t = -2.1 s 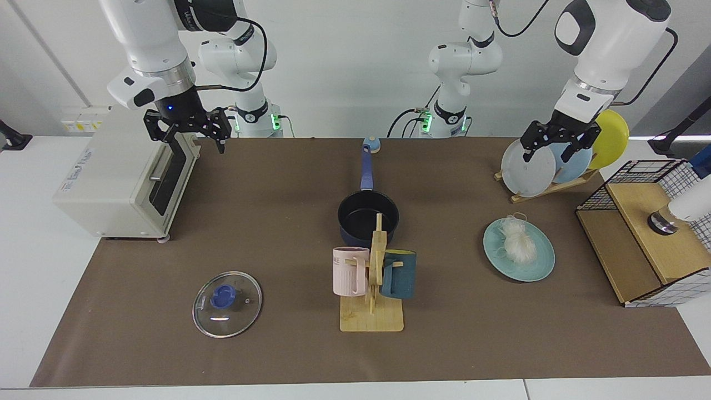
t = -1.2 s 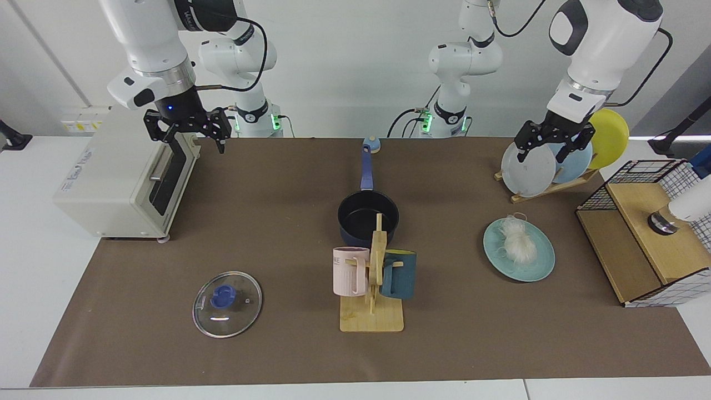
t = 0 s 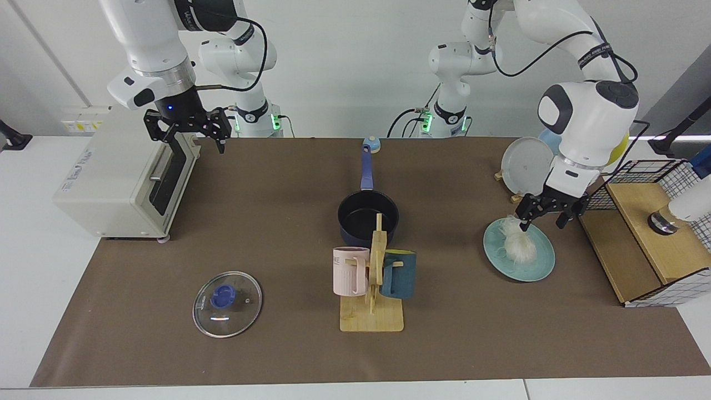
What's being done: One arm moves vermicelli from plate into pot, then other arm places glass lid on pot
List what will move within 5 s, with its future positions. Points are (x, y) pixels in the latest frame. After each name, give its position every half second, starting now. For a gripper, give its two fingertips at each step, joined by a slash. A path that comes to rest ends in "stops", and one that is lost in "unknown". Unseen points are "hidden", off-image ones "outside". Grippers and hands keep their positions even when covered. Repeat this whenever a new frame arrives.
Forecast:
white vermicelli bundle: (518, 241) (518, 241) (518, 241) (518, 242) (518, 235) (497, 217) (434, 202) (383, 209) (366, 218) stops
robot's left gripper: (525, 230)/(557, 227) (508, 249)/(538, 247) (504, 247)/(532, 246) (507, 250)/(533, 248) (509, 249)/(522, 248) (506, 220)/(519, 219) (420, 202)/(433, 202) (375, 212)/(386, 213) (363, 220)/(374, 221) (362, 223)/(381, 224) (389, 216)/(419, 215)
robot's right gripper: (180, 153)/(221, 151) (180, 153)/(221, 151) (171, 153)/(212, 152) (169, 152)/(210, 151) (162, 163)/(204, 163) (172, 242)/(214, 241) (191, 292)/(228, 290) (200, 303)/(236, 301) (203, 303)/(237, 301) (211, 304)/(234, 302) (208, 301)/(232, 299)

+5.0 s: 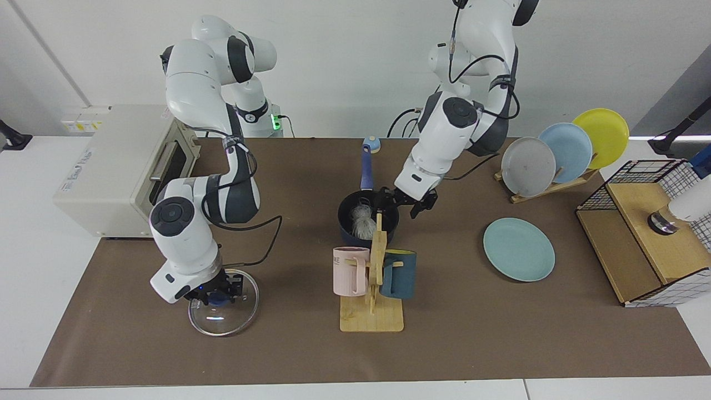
glass lid with blue knob: (223, 302) (228, 261) (254, 215) (320, 201) (359, 204) (368, 212) stops
robot's left gripper: (382, 217)/(413, 217) (446, 215)/(478, 212) (512, 179)/(546, 178) (516, 149)/(551, 149) (514, 150)/(550, 150) (515, 150)/(550, 150) (515, 150)/(550, 150) (515, 150)/(550, 150) (520, 150)/(555, 150) (524, 150)/(559, 149) (532, 148)/(566, 146)
robot's right gripper: (209, 302)/(233, 301) (213, 259)/(238, 256) (241, 211)/(265, 212) (312, 192)/(335, 194) (351, 200)/(372, 203) (358, 207)/(379, 209) (358, 208)/(379, 211) (359, 208)/(379, 211) (359, 209)/(379, 212) (355, 209)/(381, 213) (354, 205)/(387, 208)

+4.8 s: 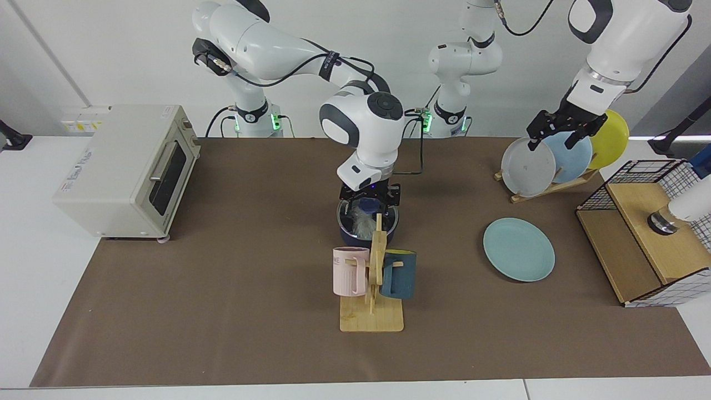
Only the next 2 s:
robot's right gripper: (352, 208)/(384, 212) (344, 179)/(379, 183) (263, 143)/(304, 145) (206, 145)/(247, 144) (198, 160)/(237, 161)

